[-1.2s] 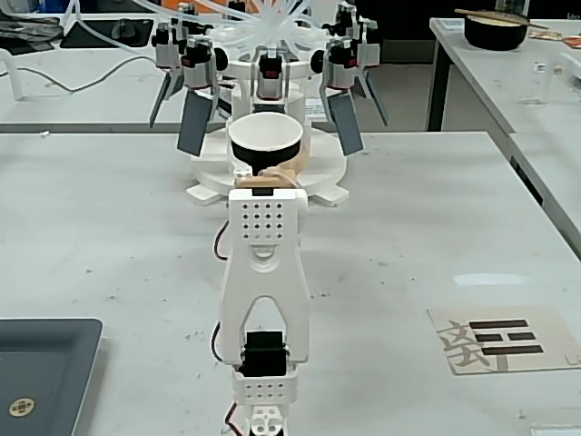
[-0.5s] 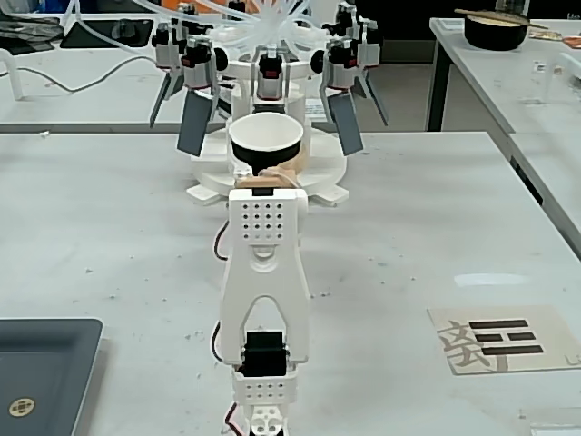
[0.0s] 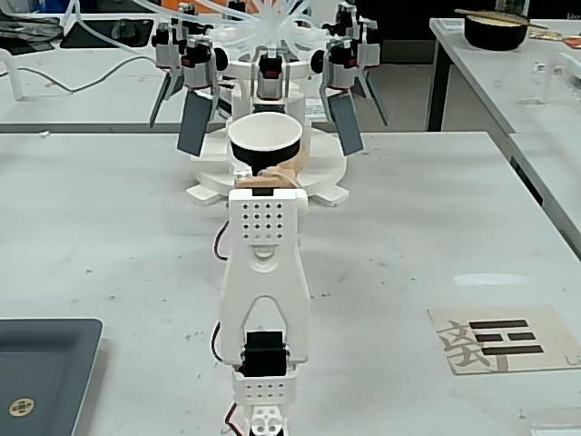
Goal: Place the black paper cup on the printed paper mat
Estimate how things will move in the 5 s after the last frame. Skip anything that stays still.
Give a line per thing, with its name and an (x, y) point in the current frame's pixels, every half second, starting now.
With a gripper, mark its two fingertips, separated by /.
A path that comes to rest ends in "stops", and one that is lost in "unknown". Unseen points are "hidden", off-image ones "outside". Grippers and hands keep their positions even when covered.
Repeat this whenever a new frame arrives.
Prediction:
black paper cup: (265, 158) (265, 164) (267, 182) (304, 193) (345, 206) (404, 225) (462, 243) (500, 261) (523, 277) (520, 290) (519, 291)
gripper: (273, 156)/(269, 156) (273, 163)/(269, 163) (276, 180)/(272, 180) (310, 200)/(303, 200) (356, 211)/(350, 210) (415, 233)/(409, 231) (473, 243)/(466, 240) (509, 256)/(502, 252) (528, 273)/(521, 269) (525, 286)/(516, 279) (535, 294)/(493, 264)

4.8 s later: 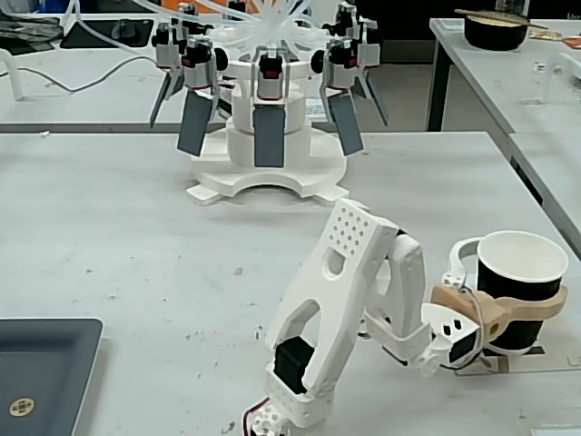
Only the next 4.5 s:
gripper: (527, 285)/(497, 265) (523, 304)/(473, 266) (502, 284)/(450, 250) (442, 218)/(391, 200) (339, 189)/(292, 187) (280, 173)/(249, 175) (269, 156)/(248, 157) (269, 149)/(254, 149) (269, 147)/(261, 147) (272, 152)/(265, 152)

